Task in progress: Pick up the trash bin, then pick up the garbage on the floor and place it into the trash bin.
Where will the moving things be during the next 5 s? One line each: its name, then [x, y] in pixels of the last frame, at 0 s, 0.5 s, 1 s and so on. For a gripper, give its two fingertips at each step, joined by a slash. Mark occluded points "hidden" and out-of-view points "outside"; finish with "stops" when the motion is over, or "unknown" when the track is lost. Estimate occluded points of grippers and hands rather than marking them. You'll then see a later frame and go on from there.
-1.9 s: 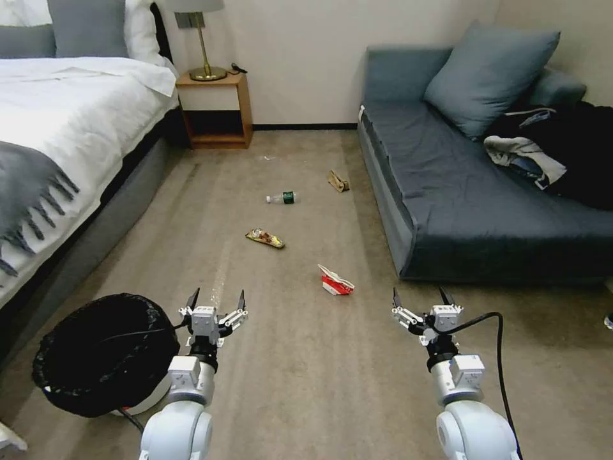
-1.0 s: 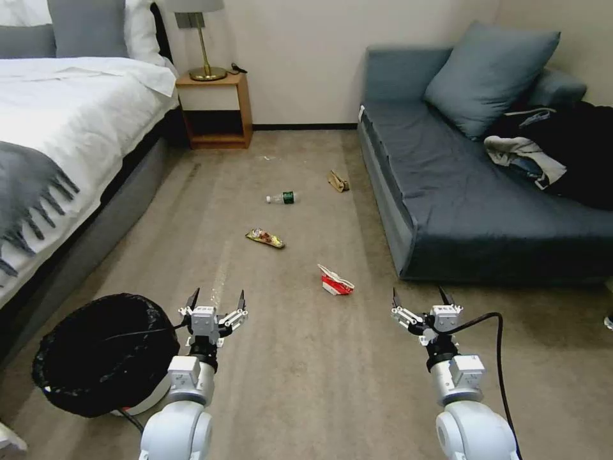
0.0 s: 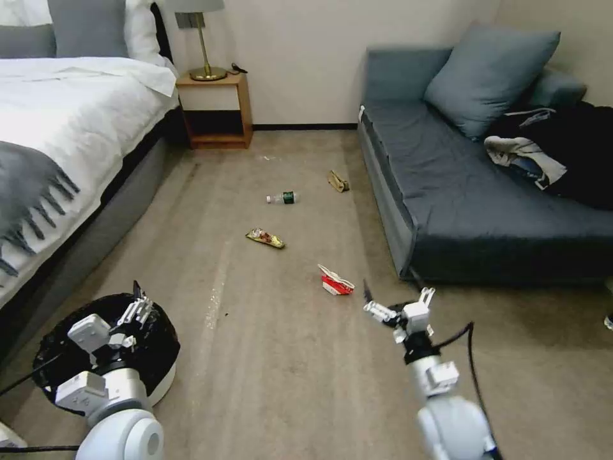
trash bin with black liner: [106, 356] [106, 356] [106, 356] [111, 351] [114, 333] [120, 315] [129, 322] stops
crushed red and white paper container: [335, 282] [335, 282] [335, 282] [335, 282] [335, 282] [335, 282] [336, 285] [337, 300] [339, 317] [340, 344] [342, 365]
gold snack wrapper: [265, 239] [265, 239] [265, 239] [265, 239] [265, 239] [265, 239] [265, 241] [263, 251] [261, 262] [257, 281] [254, 296]
plastic bottle with green label: [283, 198] [283, 198] [283, 198] [283, 198] [283, 198] [283, 198] [282, 200] [282, 207] [281, 215] [279, 228] [277, 239]
crumpled brown paper bag: [338, 182] [338, 182] [338, 182] [338, 182] [338, 182] [338, 182] [338, 183] [339, 190] [339, 197] [340, 208] [341, 217]
robot's left gripper: [89, 311]/[135, 283] [73, 388]/[100, 338] [73, 409]/[96, 359] [77, 398]/[92, 370] [79, 376]/[80, 373] [64, 318]/[67, 317] [82, 314]/[85, 313] stops
robot's right gripper: [412, 267]/[367, 278] [415, 263]/[373, 281] [408, 269]/[366, 287] [409, 270]/[366, 288] [407, 267]/[365, 279] [407, 269]/[365, 280] [402, 271]/[361, 283] [401, 271]/[361, 282] [398, 272]/[358, 284] [397, 273]/[357, 285] [364, 316]/[336, 339]

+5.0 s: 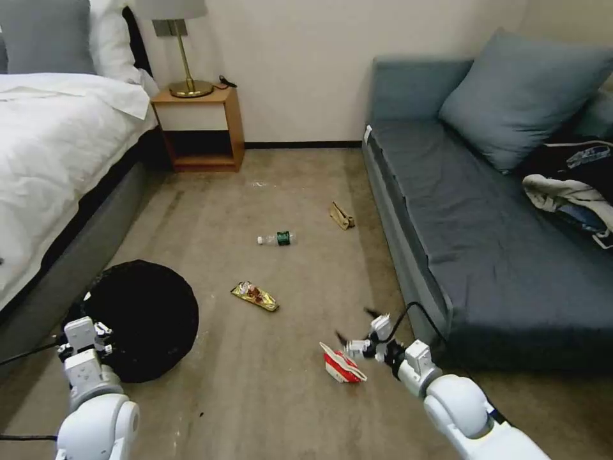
crushed red and white paper container: [342, 365] [342, 365] [342, 365] [319, 349] [224, 300] [166, 311] [156, 323] [138, 334] [127, 343] stops
gold snack wrapper: [254, 296] [254, 296] [254, 296] [254, 296] [254, 296] [254, 296] [254, 296] [254, 296] [253, 299] [251, 319] [247, 347]
plastic bottle with green label: [277, 239] [277, 239] [277, 239] [277, 239] [277, 239] [277, 239] [277, 239] [277, 239] [276, 241] [275, 254] [273, 273]
crumpled brown paper bag: [341, 217] [341, 217] [341, 217] [341, 217] [341, 217] [341, 217] [341, 217] [341, 217] [341, 218] [342, 229] [345, 244]
robot's right gripper: [364, 316]/[336, 339] [360, 356]/[337, 381] [357, 362]/[344, 375] [345, 357]/[345, 357] [243, 307]/[242, 307] [185, 317]/[185, 317] [191, 305]/[179, 317] [294, 276]/[265, 297] [355, 308]/[320, 328] [348, 306]/[314, 326] [343, 305]/[310, 326]

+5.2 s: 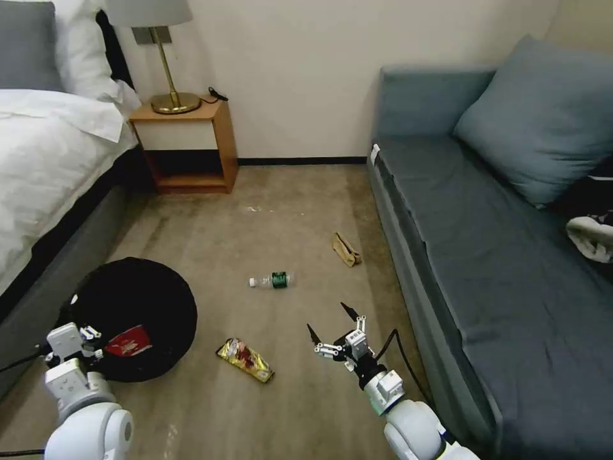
trash bin with black liner: [130, 319] [130, 321] [131, 320] [132, 320] [133, 321] [134, 322] [135, 321] [140, 319] [145, 319] stops
crushed red and white paper container: [128, 342] [128, 344] [129, 343] [131, 343] [133, 344] [133, 344] [134, 343] [139, 341] [144, 341] stops
gold snack wrapper: [245, 359] [243, 374] [242, 379] [242, 379] [242, 379] [242, 375] [244, 345] [242, 297] [174, 302] [157, 300] [149, 310]
plastic bottle with green label: [272, 281] [272, 290] stops
robot's left gripper: [73, 318]/[76, 317] [73, 318]/[77, 317] [74, 319]/[77, 317] [76, 320]/[79, 319] [78, 321]/[82, 320] [78, 322]/[81, 320] [78, 321]/[81, 319] [85, 318]/[88, 316] [93, 317]/[96, 315] stops
robot's right gripper: [342, 305]/[309, 326] [319, 305]/[291, 332] [280, 359]/[265, 398] [272, 368]/[263, 408] [264, 379]/[256, 415] [265, 389]/[261, 402] [263, 366]/[263, 367] [269, 315]/[269, 316] [205, 320]/[205, 321] [179, 320]/[179, 320] [188, 312]/[180, 335]

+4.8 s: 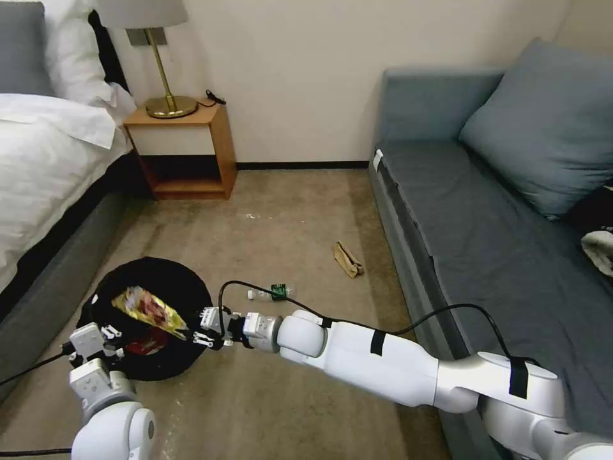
plastic bottle with green label: [272, 293] [272, 293] [272, 293] [272, 297] [271, 310] [269, 334] [268, 358] [267, 367] [267, 367] [265, 370] [275, 335]
crumpled brown paper bag: [348, 261] [348, 261] [348, 261] [349, 264] [351, 275] [354, 293] [357, 311] [358, 318] stops
robot's left gripper: [94, 318]/[97, 316] [89, 317]/[92, 315] [87, 313]/[90, 312] [83, 315]/[86, 314] stops
robot's right gripper: [182, 318]/[178, 329] [220, 272]/[203, 303] [360, 247]/[322, 262] [411, 289]/[369, 299] [402, 291]/[361, 300] [389, 286]/[349, 297] [343, 287]/[311, 309] [291, 329]/[282, 366] [277, 347]/[271, 383] [276, 360]/[273, 378] [284, 342]/[283, 345]

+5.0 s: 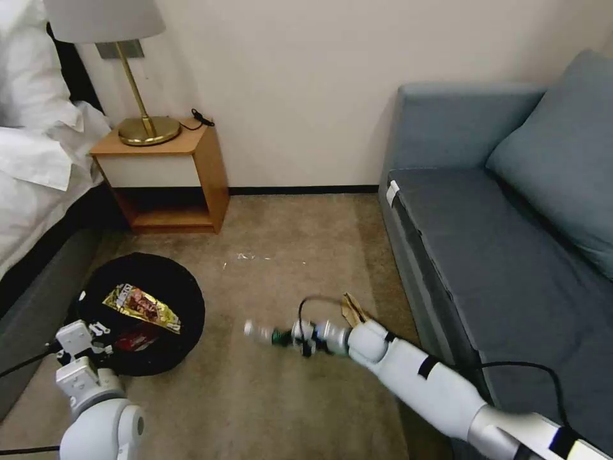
trash bin with black liner: [138, 314] [142, 315] [145, 313] [147, 311] [145, 311] [143, 310] [141, 308] [141, 308] [143, 308] [148, 309] [154, 308]
gold snack wrapper: [142, 308] [147, 309] [151, 307] [154, 309] [155, 317] [156, 324] [153, 323] [153, 323] [155, 323] [160, 325] [166, 324]
plastic bottle with green label: [275, 335] [196, 280] [171, 289] [158, 298] [162, 308] [164, 315] [163, 314] [163, 314] [165, 315] [171, 316] [179, 315]
crumpled brown paper bag: [358, 318] [358, 318] [358, 318] [358, 318] hidden hidden [358, 318] [357, 316] [339, 296] [247, 258] [172, 281]
robot's left gripper: [82, 315]/[85, 313] [88, 315]/[91, 314] [95, 312]/[98, 310] [96, 312]/[99, 310] [91, 310]/[95, 309] [85, 309]/[88, 308] [82, 308]/[85, 306] [82, 307]/[85, 306] [83, 308]/[87, 306] [92, 310]/[96, 308] [101, 306]/[104, 305]
robot's right gripper: [284, 342]/[283, 345] [213, 286]/[210, 289] [173, 297]/[170, 300] [182, 294]/[166, 312] [271, 262]/[238, 286] [350, 300]/[323, 316] [377, 313]/[352, 327] [373, 317]/[358, 325] [362, 309]/[361, 309] [253, 265]/[253, 265] [185, 297]/[185, 297]

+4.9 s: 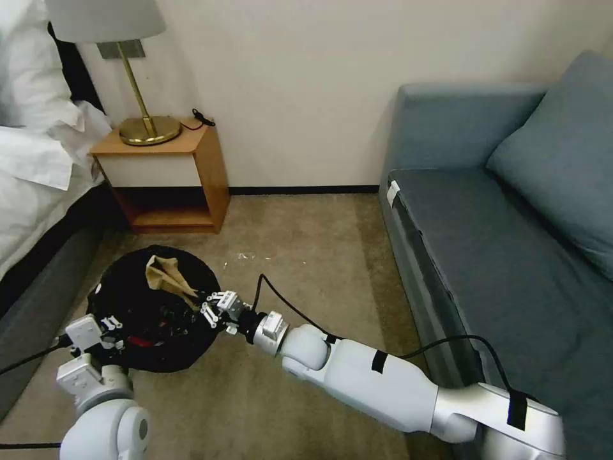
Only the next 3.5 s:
trash bin with black liner: [153, 309] [157, 304] [151, 301] [159, 309] [169, 334] [170, 350] stops
crushed red and white paper container: [146, 338] [148, 333] [140, 330] [165, 333] hidden hidden hidden hidden
plastic bottle with green label: [178, 315] [182, 311] [175, 310] [194, 312] hidden hidden hidden hidden
crumpled brown paper bag: [171, 280] [175, 287] [141, 321] [168, 326] [176, 345] [180, 358] stops
robot's left gripper: [99, 307]/[102, 306] [101, 302]/[105, 301] [94, 300]/[97, 298] [103, 326]/[105, 324] [119, 353]/[120, 351] [96, 365]/[114, 342] [114, 273]/[163, 260] [137, 289]/[188, 288]
robot's right gripper: [187, 293]/[187, 293] [193, 295]/[187, 303] [217, 272]/[194, 297] [352, 219]/[313, 239] [428, 250]/[382, 256] [422, 263]/[376, 271] [428, 286]/[380, 290] [448, 281]/[397, 283]

